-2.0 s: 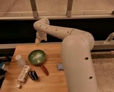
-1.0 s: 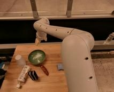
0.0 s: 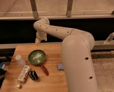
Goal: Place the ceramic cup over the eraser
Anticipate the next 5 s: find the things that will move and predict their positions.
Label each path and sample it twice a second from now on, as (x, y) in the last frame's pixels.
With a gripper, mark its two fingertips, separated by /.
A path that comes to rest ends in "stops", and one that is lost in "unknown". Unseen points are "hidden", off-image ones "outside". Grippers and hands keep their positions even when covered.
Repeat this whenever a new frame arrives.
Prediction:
robot gripper: (37, 45)/(39, 44) (30, 47)/(33, 45) (20, 51)/(22, 48) (20, 51)/(22, 48) (12, 55)/(15, 52) (12, 58)/(15, 55) (16, 58)/(18, 56) stops

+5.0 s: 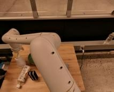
white cup: (20, 61) (20, 61) (21, 61) (21, 62) (21, 61) (21, 61) (21, 61) (21, 61) (20, 57) (25, 56) (30, 58)
robot gripper: (15, 59)/(18, 56) (12, 59)/(15, 55) (13, 60)/(16, 56) (13, 61)/(17, 57) (14, 62)/(18, 57) (15, 62)/(19, 57) (15, 62)/(20, 57) (15, 61)/(20, 57) (14, 58)/(20, 53) (19, 59)/(23, 54) (24, 60)/(28, 55)

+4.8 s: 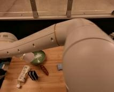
white cup: (28, 57) (33, 58) (35, 62) (36, 66) (33, 69) (30, 71) (31, 71) (32, 71) stops
robot gripper: (22, 60)/(27, 55) (27, 60)/(31, 55) (29, 64)/(34, 59) (30, 68)/(35, 62) (27, 72)/(32, 66) (23, 74)/(28, 68) (25, 74)/(29, 68) (26, 74)/(31, 68) stops

